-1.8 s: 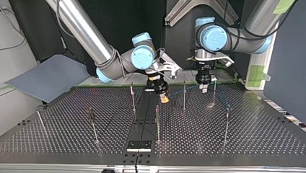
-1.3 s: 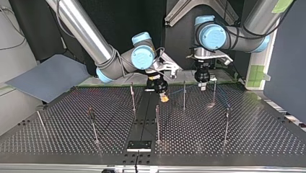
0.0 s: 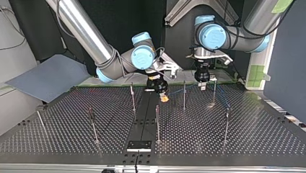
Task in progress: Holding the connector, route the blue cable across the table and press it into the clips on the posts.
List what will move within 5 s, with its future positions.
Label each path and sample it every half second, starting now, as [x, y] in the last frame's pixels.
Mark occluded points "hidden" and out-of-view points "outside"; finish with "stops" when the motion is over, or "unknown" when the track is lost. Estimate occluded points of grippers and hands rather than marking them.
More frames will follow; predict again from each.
robot's right gripper: [165, 96] [165, 96] [165, 96] [161, 96] [158, 90] [159, 85] [160, 84] [161, 83] [159, 83] [158, 85] [160, 85]

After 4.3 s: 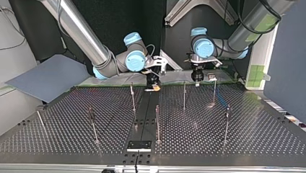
blue cable with connector: [202, 85] [202, 85] [203, 86] [202, 89] [202, 91] [201, 91] [201, 90] stops
robot's left gripper: [198, 85] [198, 86] [199, 89] [197, 94] [200, 97] [200, 94] [200, 89] [195, 85] [186, 80] [175, 79] [174, 87]
robot's right gripper: [157, 85] [160, 85] [158, 87] [154, 89] [152, 90] [150, 91] stops

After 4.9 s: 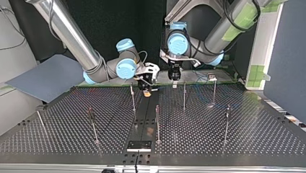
blue cable with connector: [199, 88] [199, 88] [199, 89] [198, 89] [198, 89] [198, 89] [197, 89] [196, 91] [194, 94] [192, 96] [190, 97]
robot's left gripper: [174, 84] [172, 88] [171, 94] [173, 92] [171, 91] [172, 92] [171, 92] [171, 95] [175, 99] [178, 110] [173, 111]
robot's right gripper: [148, 91] [148, 91] [148, 91] [147, 91] [146, 92] [146, 92] [146, 95] [142, 98] [136, 99] [130, 102] [122, 107]

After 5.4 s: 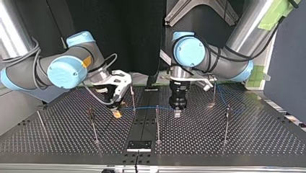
blue cable with connector: [190, 99] [187, 102] [186, 103] [185, 104] [185, 103] [185, 101] [185, 99] stops
robot's left gripper: [177, 116] [175, 124] [177, 125] [181, 123] [182, 118] [178, 111] [175, 107] [168, 100] [157, 92] [147, 95] [142, 104]
robot's right gripper: [120, 110] [115, 113] [107, 115] [105, 116] [107, 120] [113, 118] [114, 117] [112, 118] stops

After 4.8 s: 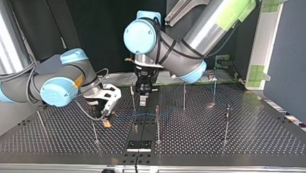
blue cable with connector: [183, 99] [183, 99] [183, 99] [183, 99] [183, 99] [183, 99] [183, 99] [183, 98] [183, 96] [183, 94] [182, 92]
robot's left gripper: [144, 100] [141, 108] [140, 118] [140, 122] [140, 121] [140, 119] [144, 118] [142, 117] [143, 111] [142, 102] [148, 97]
robot's right gripper: [111, 119] [110, 119] [111, 119] [111, 119] [111, 119] [112, 118] [113, 117] [112, 117] [116, 113] [121, 100] [121, 90]

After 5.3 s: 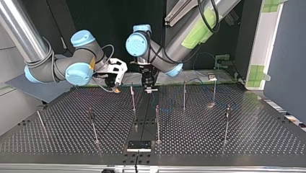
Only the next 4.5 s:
blue cable with connector: [182, 91] [181, 89] [180, 88] [179, 89] [179, 90] [179, 91] [178, 92] stops
robot's left gripper: [149, 92] [149, 83] [144, 76] [139, 82] [140, 83] [142, 88] [142, 91] [144, 100] [145, 101] [144, 96]
robot's right gripper: [118, 86] [118, 79] [119, 79] [116, 81] [117, 82] [116, 85] [114, 86] [112, 91] [109, 94] [110, 93]

